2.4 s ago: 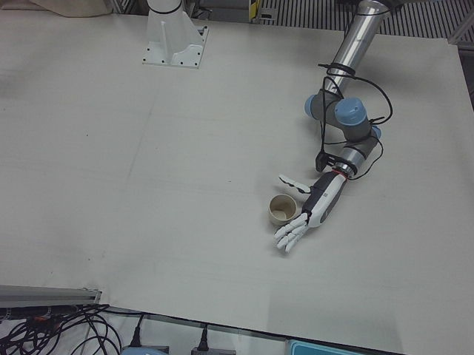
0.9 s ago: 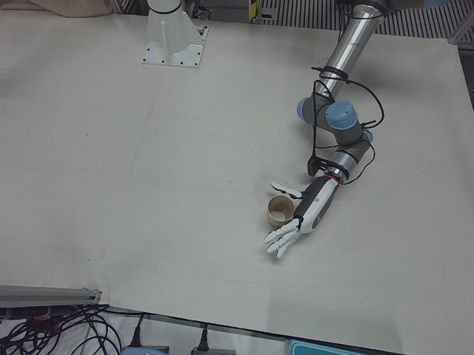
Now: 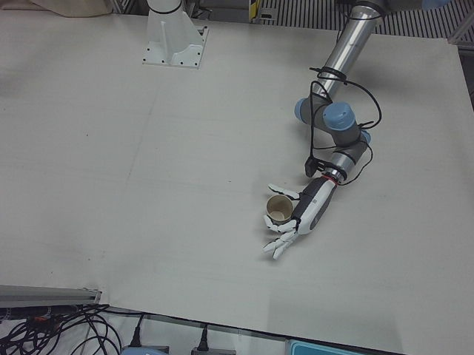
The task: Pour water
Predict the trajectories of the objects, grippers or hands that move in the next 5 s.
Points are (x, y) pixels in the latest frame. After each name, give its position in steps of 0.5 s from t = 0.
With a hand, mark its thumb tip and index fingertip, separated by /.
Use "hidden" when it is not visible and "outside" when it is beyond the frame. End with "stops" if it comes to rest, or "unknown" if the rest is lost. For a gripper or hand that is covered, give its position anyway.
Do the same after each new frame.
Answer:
beige cup: (279, 210) (279, 211) (277, 207) (272, 197) (267, 186) (262, 176) (260, 170) stops
white five-fingered robot hand: (269, 186)/(265, 217) (268, 189)/(266, 218) (265, 189)/(264, 214) (258, 181)/(258, 203) (251, 173)/(252, 192) (246, 163)/(247, 182) (243, 157)/(244, 176) stops

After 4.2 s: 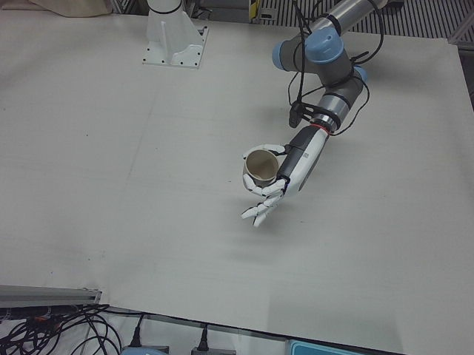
beige cup: (261, 169) (262, 169) (262, 169) (262, 169) (263, 169) (261, 167) (260, 165) (232, 161) (195, 157) (171, 155) (153, 153)
white five-fingered robot hand: (244, 156)/(245, 175) (244, 156)/(245, 175) (244, 156)/(246, 175) (245, 155)/(246, 175) (245, 155)/(247, 174) (243, 154)/(245, 173) (242, 152)/(243, 171) (216, 147)/(214, 166) (183, 142)/(175, 161) (161, 139)/(151, 159) (144, 138)/(133, 158)

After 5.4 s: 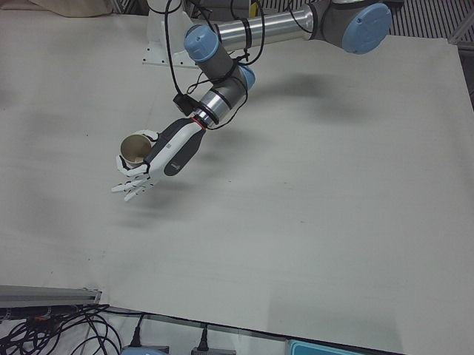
beige cup: (138, 152) (135, 156) (108, 149) (75, 137) (41, 120) (11, 105) (7, 105) hidden hidden hidden hidden
white five-fingered robot hand: (129, 138)/(118, 157) (126, 141)/(115, 160) (101, 135)/(89, 152) (70, 123)/(58, 139) (37, 106)/(27, 122) (8, 92)/(0, 108) (4, 92)/(0, 109) (1, 94)/(0, 111) (0, 95)/(0, 113) (0, 96)/(0, 115) (0, 89)/(0, 107)

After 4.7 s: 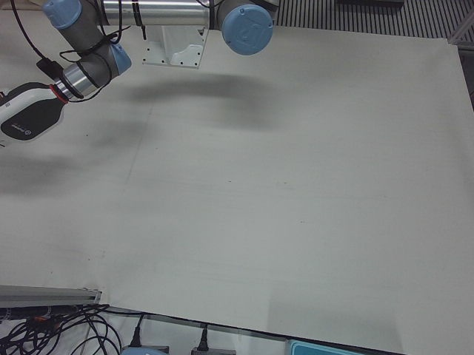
beige cup: hidden hidden hidden (0, 64) (16, 74) (46, 93) (132, 135) (220, 177) (239, 188) (259, 199) (274, 206)
white five-fingered robot hand: (0, 97)/(0, 115) (0, 80)/(0, 99) (0, 65)/(0, 85) (0, 52)/(0, 74) (15, 55)/(3, 76) (43, 74)/(10, 90) (126, 118)/(103, 134) (211, 163)/(201, 180) (231, 174)/(222, 192) (250, 185)/(244, 203) (265, 191)/(259, 213)

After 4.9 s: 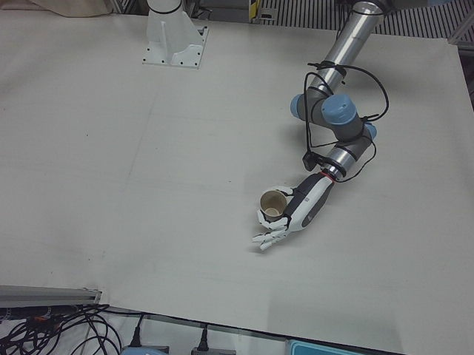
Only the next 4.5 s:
white five-fingered robot hand: (264, 193)/(259, 212) (267, 184)/(258, 218) (270, 175)/(257, 224) (282, 171)/(268, 233) (305, 172)/(293, 245) (335, 149)/(327, 238) (356, 120)/(352, 220) (357, 106)/(353, 206) (355, 96)/(351, 196) (353, 89)/(349, 188)

